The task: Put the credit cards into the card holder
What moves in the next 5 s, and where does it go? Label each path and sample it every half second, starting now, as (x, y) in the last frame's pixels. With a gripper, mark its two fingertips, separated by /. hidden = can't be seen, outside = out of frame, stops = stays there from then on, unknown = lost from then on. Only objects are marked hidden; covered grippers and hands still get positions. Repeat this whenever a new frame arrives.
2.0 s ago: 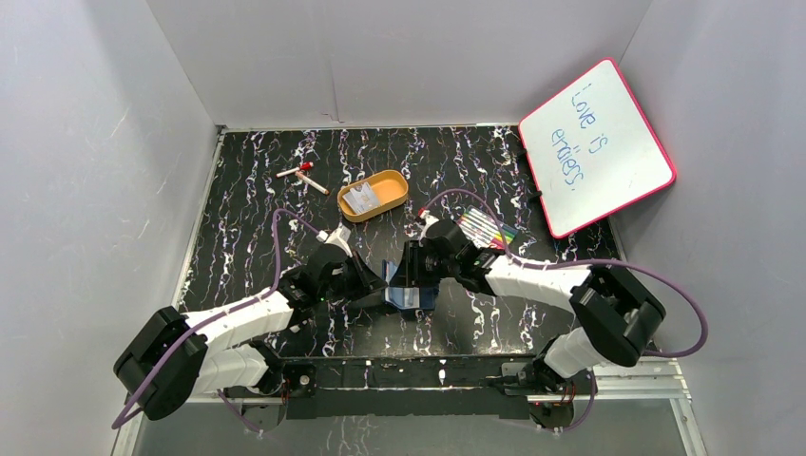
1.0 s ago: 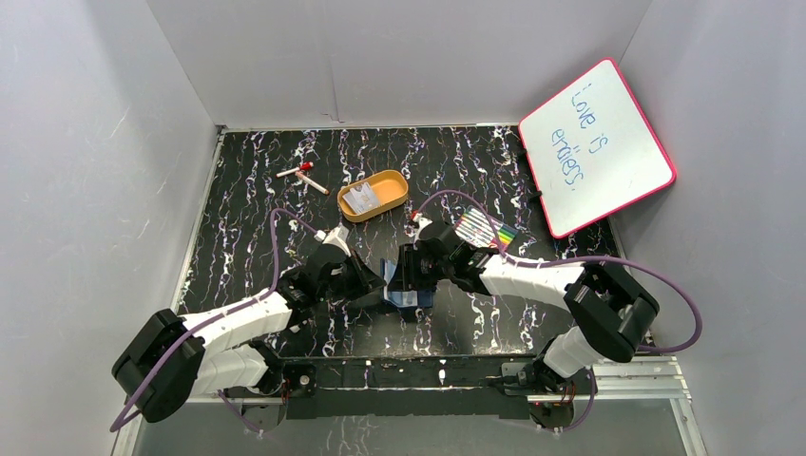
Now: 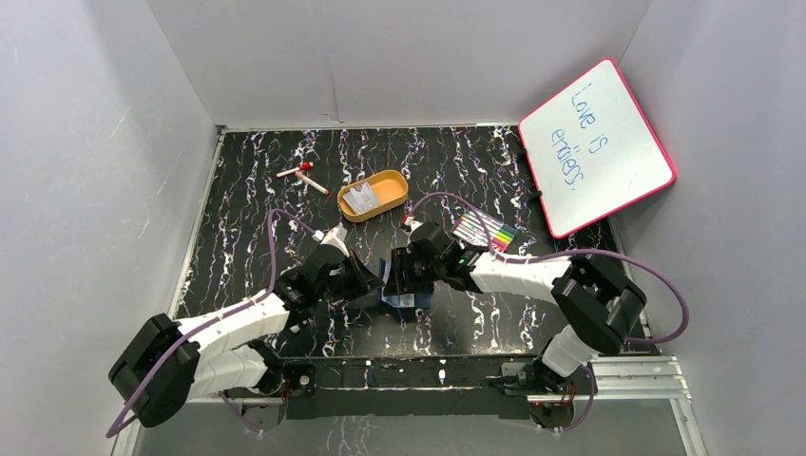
robot's right gripper: (384, 292)/(397, 291) (386, 293)/(403, 290) (388, 299)/(404, 290) (387, 296)/(403, 287) (394, 291)/(406, 285) (403, 290)/(417, 285) (423, 292)/(440, 288) (397, 292)/(412, 287) (389, 287)/(397, 285) (388, 282)/(392, 281) (388, 280)/(395, 279)

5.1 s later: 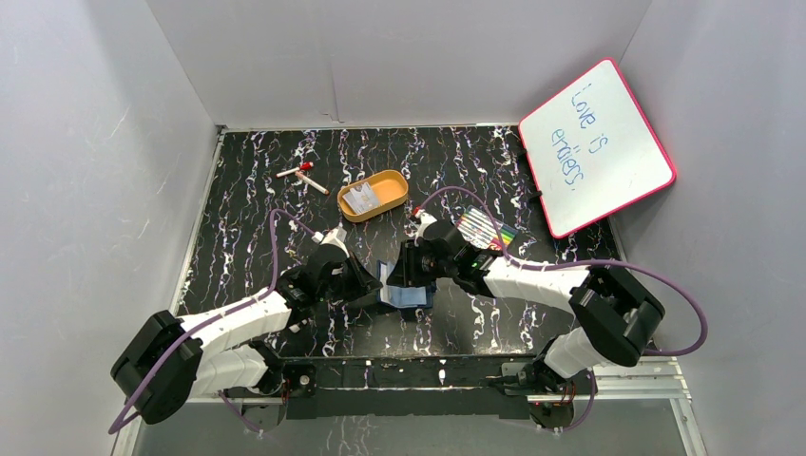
robot's left gripper: (379, 284)/(381, 284) (379, 285)/(381, 284) (379, 285)/(381, 284) (369, 284)/(382, 279) (383, 276)/(397, 271) (384, 285)/(397, 280) (389, 283)/(391, 282) (382, 284)/(386, 283) (368, 273)/(383, 269) (396, 269)/(406, 267) (384, 291)/(387, 291)
robot's right gripper: (388, 280)/(395, 279) (394, 286)/(398, 285) (398, 286)/(398, 286) (402, 285)/(402, 285) (402, 287)/(402, 287) (400, 287)/(400, 287) (400, 286)/(400, 286) (411, 286)/(411, 286) stops

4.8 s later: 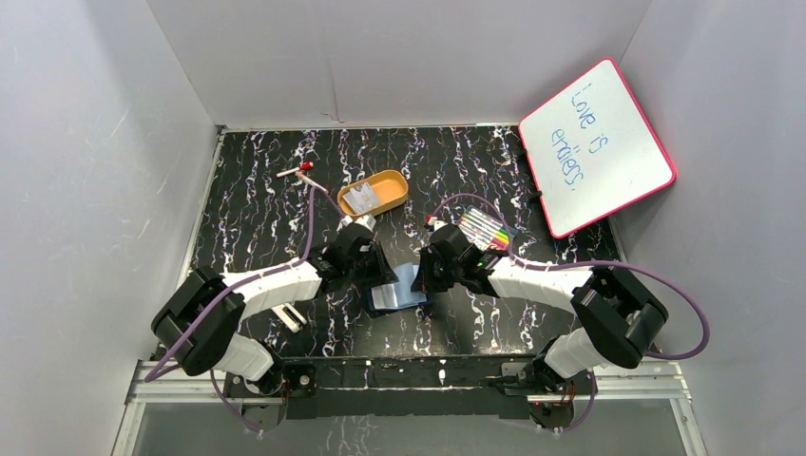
robot's left gripper: (394, 280)/(397, 279) (384, 291)/(386, 291) (384, 291)/(386, 291) (384, 291)/(386, 291) (384, 291)/(386, 291) (384, 291)/(386, 291) (384, 291)/(386, 290) (384, 290)/(386, 290) (376, 280)/(391, 276) (382, 284)/(399, 280) (385, 284)/(402, 281)

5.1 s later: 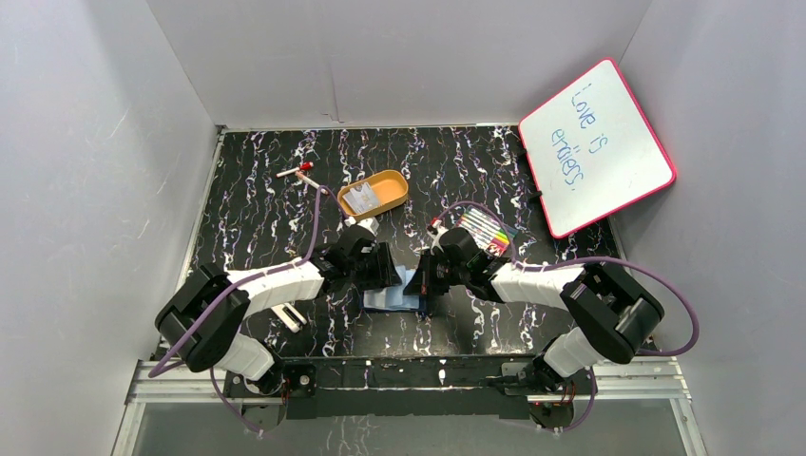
robot's left gripper: (386, 284)/(400, 282) (389, 283)/(391, 282) (388, 282)/(390, 282) (388, 280)/(390, 280) (389, 279)/(391, 278) (387, 285)/(389, 284) (390, 292)/(391, 291) (390, 288)/(391, 287) (388, 289)/(393, 286) (374, 276)/(388, 271) (371, 281)/(385, 275)
robot's right gripper: (405, 290)/(405, 290) (405, 291)/(405, 291) (414, 290)/(416, 290) (407, 282)/(416, 280) (391, 287)/(399, 285) (401, 298)/(409, 297) (390, 291)/(398, 292) (389, 297)/(397, 298) (390, 301)/(390, 301) (390, 295)/(390, 295) (379, 292)/(387, 291)

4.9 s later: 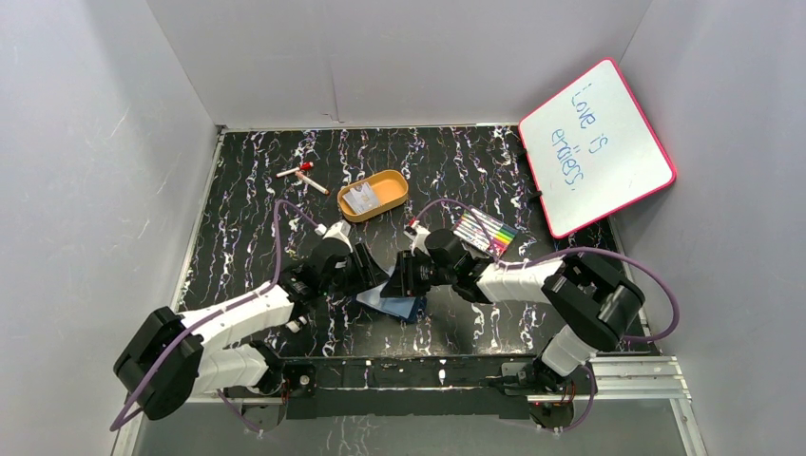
robot's left gripper: (372, 281)/(387, 276) (351, 274)/(367, 267) (349, 265)/(365, 259) (344, 259)/(360, 253) (358, 268)/(377, 266) (356, 281)/(375, 280) (361, 292)/(367, 291) (360, 289)/(369, 286) (332, 265)/(355, 258) (320, 255)/(348, 248) (321, 257)/(349, 251)
robot's right gripper: (381, 293)/(387, 292) (369, 288)/(379, 287) (359, 284)/(374, 282) (361, 273)/(377, 270) (389, 290)/(403, 289) (399, 295)/(414, 294) (407, 300)/(421, 299) (410, 289)/(427, 287) (393, 246)/(412, 241) (370, 186)/(389, 184) (368, 186)/(385, 185)

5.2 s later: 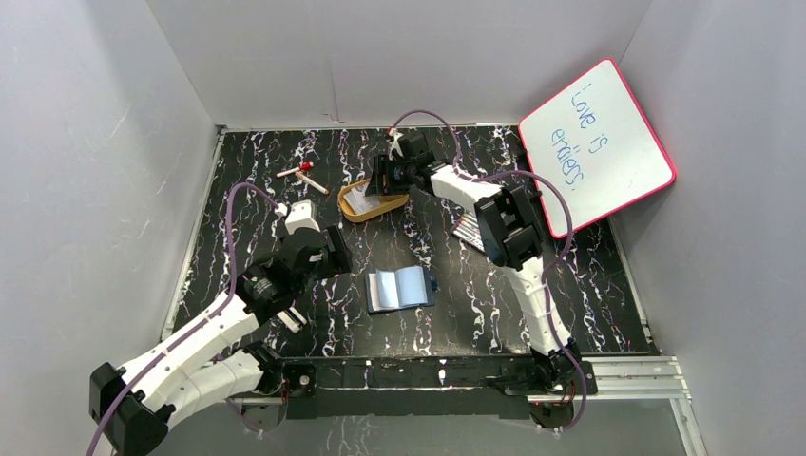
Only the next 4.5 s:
silver credit card: (366, 198) (367, 197) (368, 196) (369, 194) (373, 194) (401, 230) (422, 263) (409, 281) stops
robot's left gripper: (321, 257)/(350, 252) (321, 258)/(350, 252) (321, 258)/(350, 252) (321, 257)/(350, 252) (321, 257)/(350, 251) (343, 251)/(365, 241) (386, 277)/(396, 272) (374, 291)/(380, 289) (366, 296)/(371, 295) (366, 297)/(370, 296)
robot's right gripper: (367, 193)/(382, 193) (370, 195)/(375, 195) (373, 194)/(375, 194) (375, 188)/(375, 188) (376, 183)/(376, 183) (416, 209)/(416, 209) (431, 262)/(431, 262) (413, 276)/(413, 276) (410, 282)/(410, 282) (409, 282)/(409, 282)

